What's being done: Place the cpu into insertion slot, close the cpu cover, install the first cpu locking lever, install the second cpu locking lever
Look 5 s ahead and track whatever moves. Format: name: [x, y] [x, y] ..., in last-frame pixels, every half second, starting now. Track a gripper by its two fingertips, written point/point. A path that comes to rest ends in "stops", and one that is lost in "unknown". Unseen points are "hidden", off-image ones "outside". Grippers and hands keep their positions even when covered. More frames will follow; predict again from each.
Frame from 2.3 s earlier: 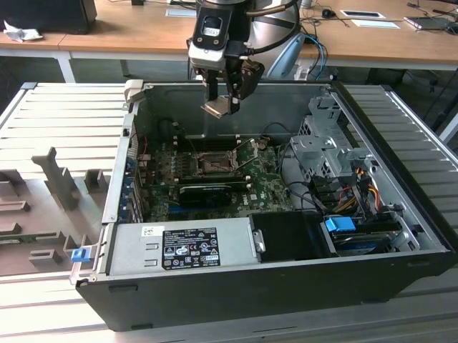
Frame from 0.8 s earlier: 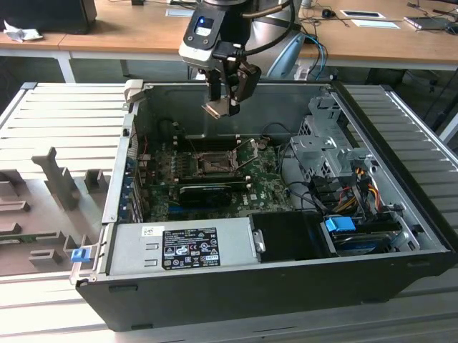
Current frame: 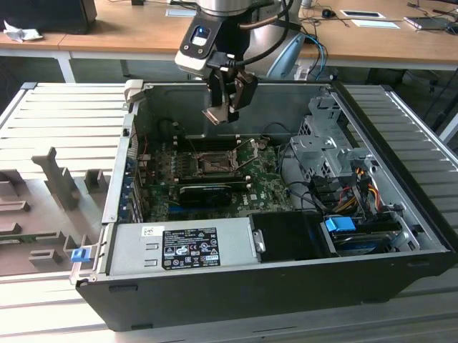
silver CPU chip: [219, 114] [219, 119] [219, 123] [219, 126] [220, 128] [220, 130] [220, 132] [220, 134] [220, 136] [220, 138] [219, 141]
gripper: [232, 128]/[218, 114] [232, 131]/[219, 117] [231, 136]/[221, 121] [230, 140]/[222, 125] [229, 143]/[224, 128] [229, 145]/[225, 130] [229, 147]/[225, 131] [228, 150]/[225, 134] [227, 152]/[226, 136] [227, 153]/[226, 138] [227, 157]/[226, 141]

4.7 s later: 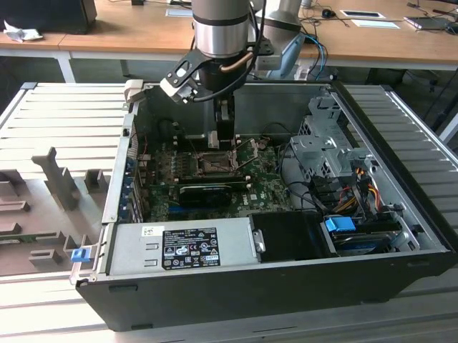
silver CPU chip: [220, 139] [219, 142] [219, 147] [219, 150] [219, 152] [219, 154] [219, 155] [219, 156] [219, 157] stops
gripper: [227, 155]/[226, 139] [227, 158]/[226, 142] [226, 162]/[226, 146] [226, 166]/[224, 150] [227, 168]/[224, 152] [226, 168]/[223, 153] [226, 169]/[223, 153] [226, 170]/[223, 154] [226, 171]/[223, 156] stops

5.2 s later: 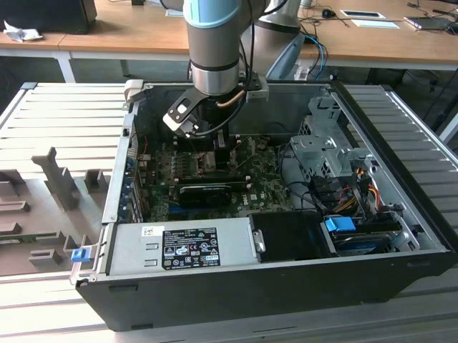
gripper: [223, 174]/[220, 159] [221, 173]/[219, 158] [221, 175]/[219, 160] [221, 176]/[219, 162] [221, 177]/[219, 162] [221, 178]/[218, 161] [221, 176]/[219, 159] [220, 171]/[219, 162] [220, 166]/[220, 164] stops

